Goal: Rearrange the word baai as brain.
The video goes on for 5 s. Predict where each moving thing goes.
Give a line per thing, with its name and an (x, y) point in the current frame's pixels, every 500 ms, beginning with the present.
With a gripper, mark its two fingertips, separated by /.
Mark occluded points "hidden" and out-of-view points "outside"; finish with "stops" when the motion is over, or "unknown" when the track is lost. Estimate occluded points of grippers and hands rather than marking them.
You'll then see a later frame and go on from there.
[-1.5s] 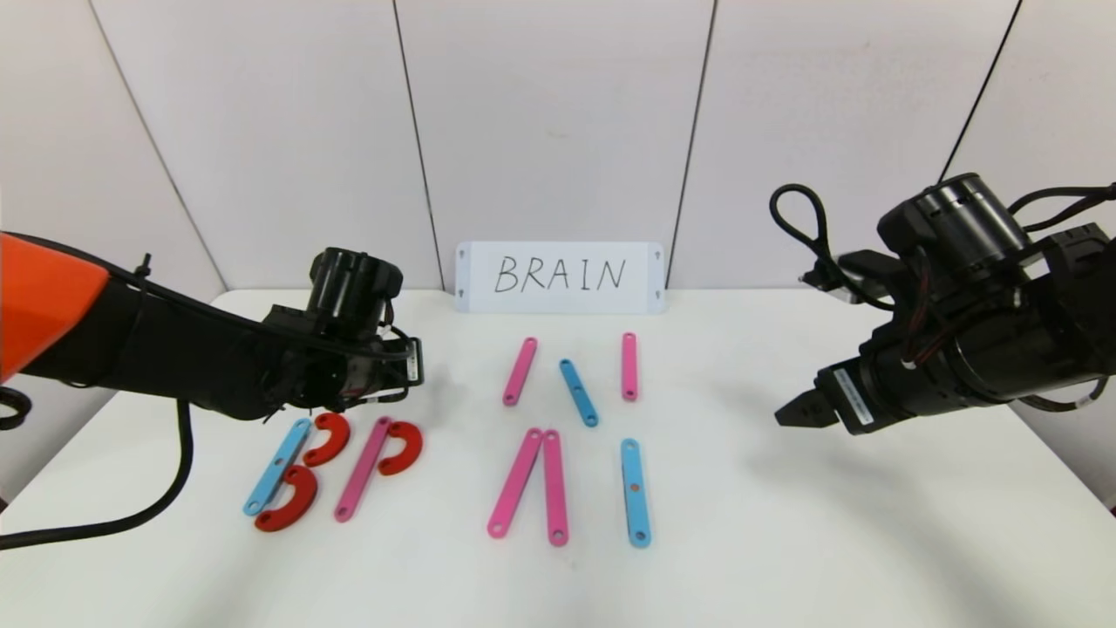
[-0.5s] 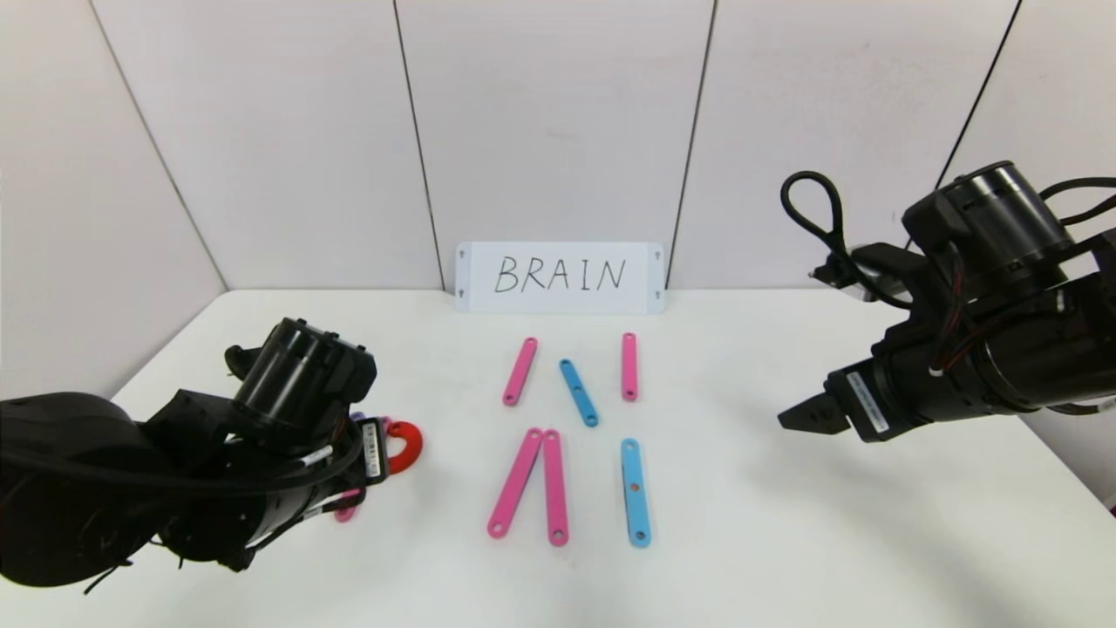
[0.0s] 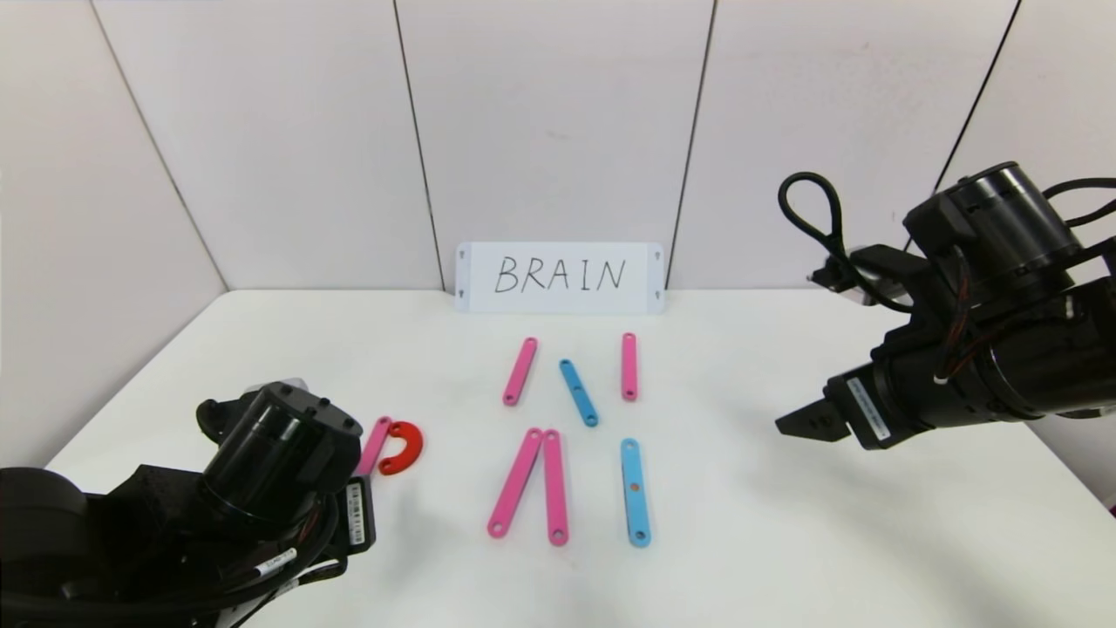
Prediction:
robot's left gripper: (327, 499)/(342, 497) (340, 514)/(355, 511) (358, 519)/(372, 516) (362, 521)/(375, 518) (376, 519)/(389, 516) (372, 518)/(385, 514) (375, 516)/(388, 512) (373, 514)/(386, 511) (370, 513)/(382, 509) (355, 520)/(396, 509) (332, 528)/(422, 506)

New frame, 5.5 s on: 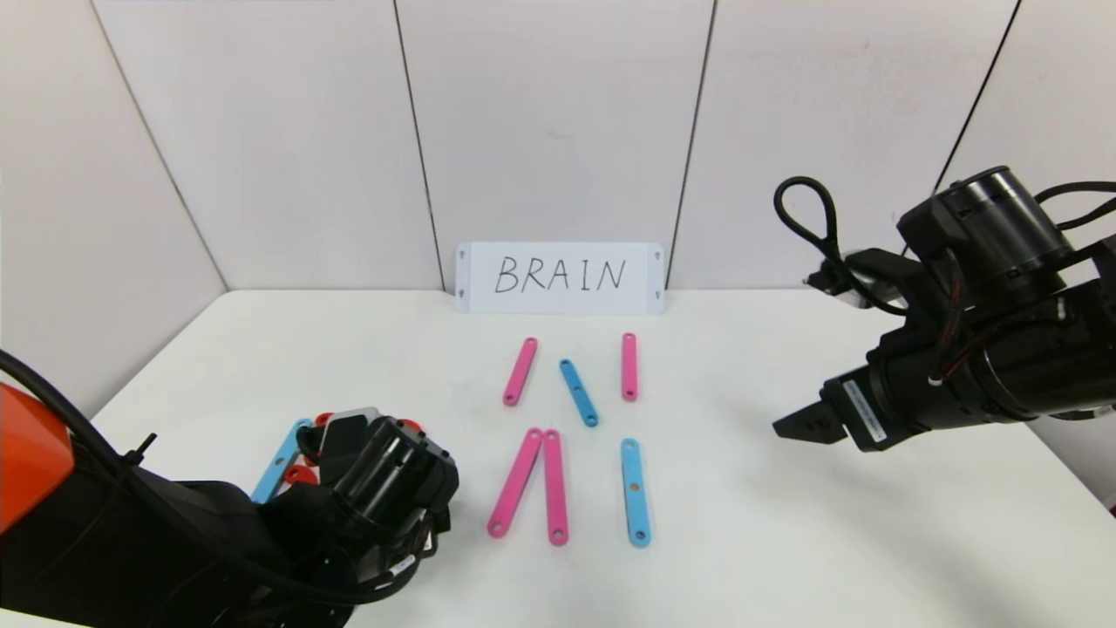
robot's left gripper: (342, 525)/(433, 505) (364, 507)/(449, 491) (359, 507)/(445, 490) (360, 496)/(447, 479) (342, 487)/(428, 468) (326, 471)/(408, 451) (327, 476)/(408, 456) (336, 475)/(415, 459) (338, 480)/(418, 465) (343, 486)/(423, 472) (342, 476)/(422, 461)

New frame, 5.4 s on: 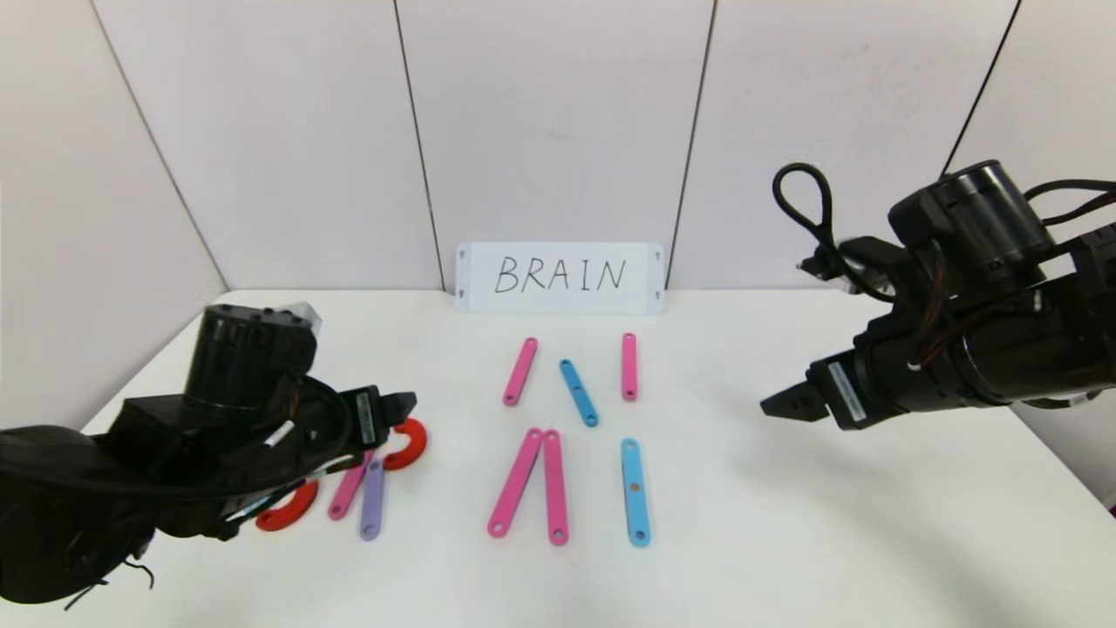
robot's left gripper: (321, 413)/(405, 396) (274, 316)/(370, 298) (253, 298)/(349, 278) (249, 297)/(347, 276) (249, 298)/(346, 278) (244, 296)/(342, 275) (244, 296)/(342, 274) (251, 300)/(345, 279) stops
robot's right gripper: (774, 398)/(857, 369) (731, 344)/(813, 331) (653, 301)/(730, 288) (559, 272)/(631, 266) (486, 341)/(558, 327) (476, 373)/(546, 354) (487, 386)/(554, 366) (501, 391)/(565, 370) (513, 389)/(575, 369) (527, 373)/(588, 356) (529, 365)/(591, 349)

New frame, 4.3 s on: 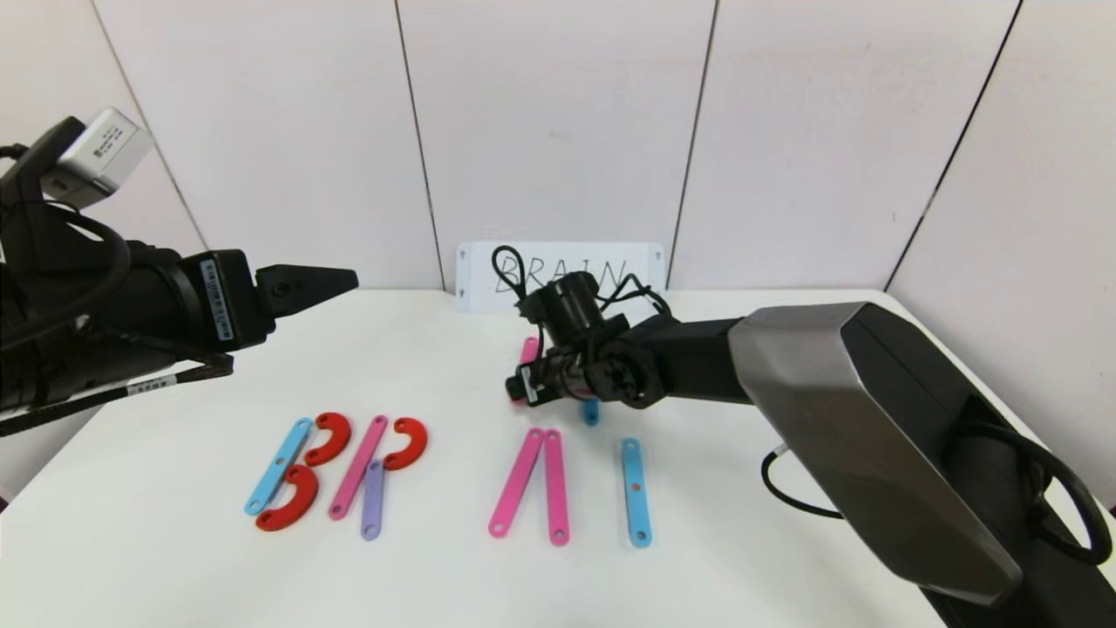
pink stick: (525, 372) (527, 372) (530, 372) (530, 372) (532, 372) (531, 372) (531, 372) (539, 359) (572, 320) (639, 281) (699, 304)
robot's right gripper: (519, 380)/(581, 361) (532, 365)/(593, 349) (521, 371)/(583, 353) (511, 381)/(573, 361) (507, 387)/(569, 367) (513, 386)/(562, 369) (533, 379)/(543, 376) (543, 372)/(553, 369) (575, 322)/(585, 319) (643, 284)/(653, 283) (703, 306)/(715, 305)

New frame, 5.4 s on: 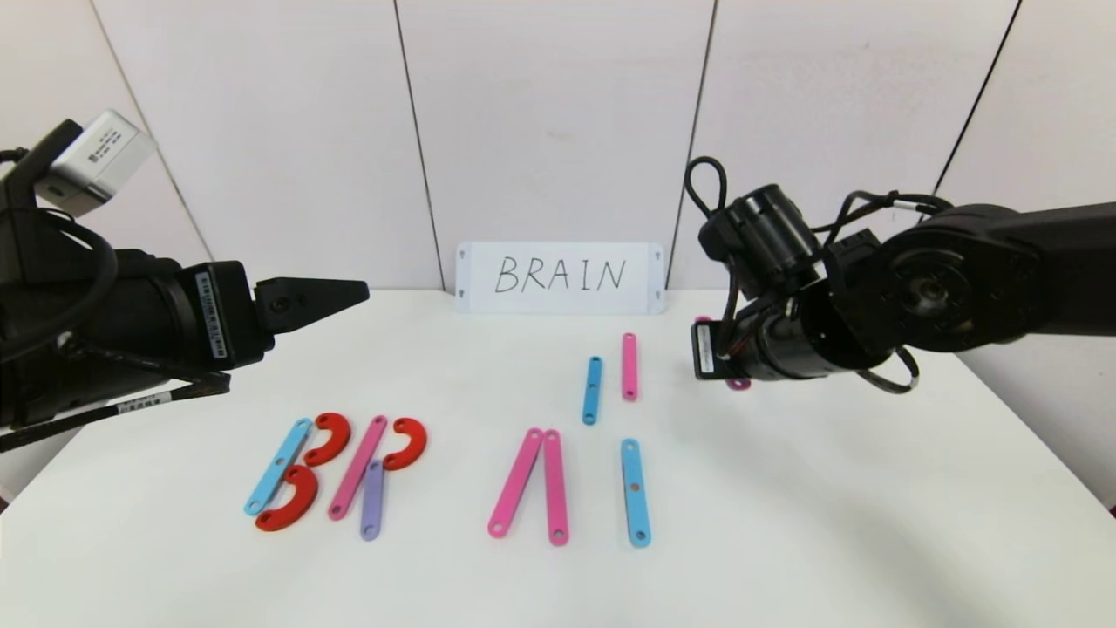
pink stick: (722, 352) (718, 414) (706, 452) (698, 474) (694, 484) stops
robot's right gripper: (723, 357)/(737, 357) (723, 425)/(739, 426) (706, 451)/(721, 452) (699, 481)/(713, 482) (693, 493)/(707, 493) (691, 494)/(704, 495) (679, 494)/(717, 495) (664, 475)/(751, 481) (651, 400)/(739, 404) (596, 371)/(675, 370) (571, 380)/(644, 376)

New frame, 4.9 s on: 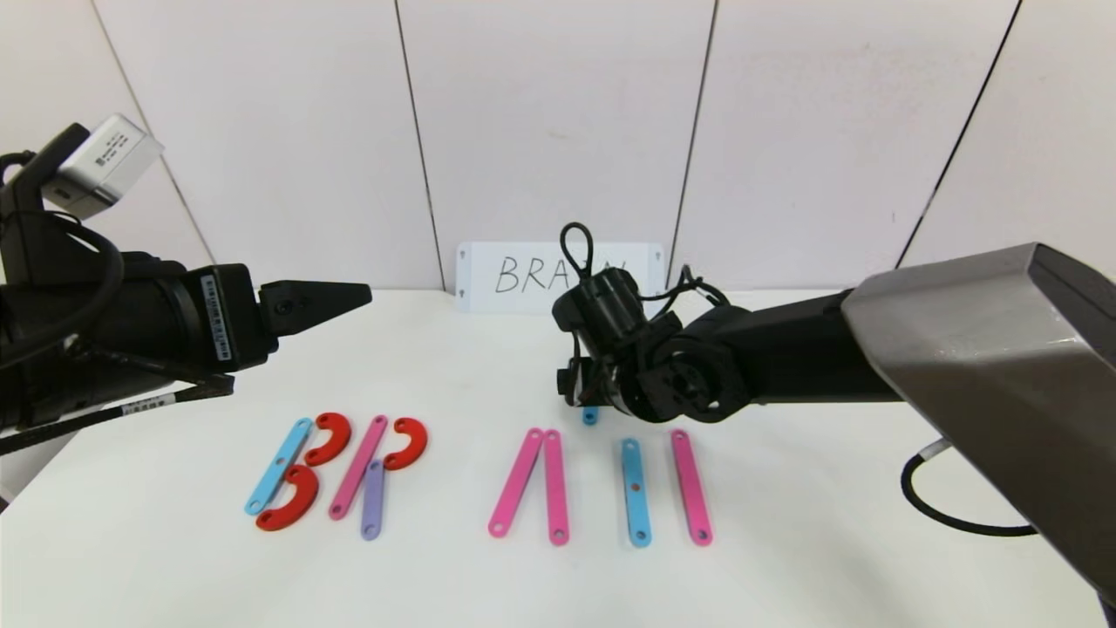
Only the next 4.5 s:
short blue stick: (593, 391) (593, 391) (593, 391) (593, 391) (593, 391) (593, 391) (593, 390) (593, 388) (593, 386) (609, 359)
robot's right gripper: (574, 376)/(648, 373) (562, 385)/(633, 381) (557, 385)/(626, 381) (555, 387)/(623, 384) (557, 385)/(626, 382) (561, 381)/(629, 378) (561, 382)/(628, 380) (581, 383)/(607, 382) (590, 383)/(600, 383) (605, 349)/(615, 349)

